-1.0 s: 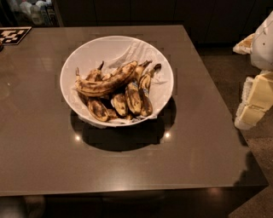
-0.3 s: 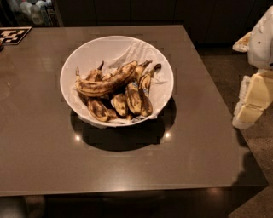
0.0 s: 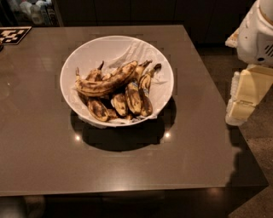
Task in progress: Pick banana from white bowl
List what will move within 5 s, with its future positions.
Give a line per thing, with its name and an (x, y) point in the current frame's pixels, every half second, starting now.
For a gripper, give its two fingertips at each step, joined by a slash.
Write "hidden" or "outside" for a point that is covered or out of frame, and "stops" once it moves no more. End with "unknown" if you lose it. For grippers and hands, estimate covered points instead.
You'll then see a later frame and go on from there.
robot gripper with yellow fingers: (233, 123)/(227, 43) (226, 116)/(218, 32) (215, 111)/(206, 26) (201, 107)/(194, 23) (188, 102)/(182, 20) (173, 102)/(167, 21) (149, 100)/(145, 22) (136, 99)/(131, 27) (123, 99)/(118, 32) (120, 100)/(114, 39) (116, 103)/(111, 48)

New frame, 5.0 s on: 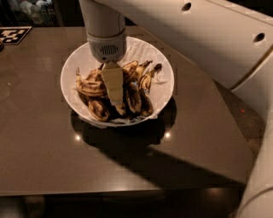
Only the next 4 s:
robot gripper with yellow fingers: (116, 103)/(111, 48) (117, 106)/(113, 55) (118, 107)/(113, 57) (118, 106)/(113, 57) (116, 103)/(114, 61) (115, 94)/(115, 72) (115, 90)/(114, 75) (114, 90)/(113, 74) (112, 93)/(112, 77)

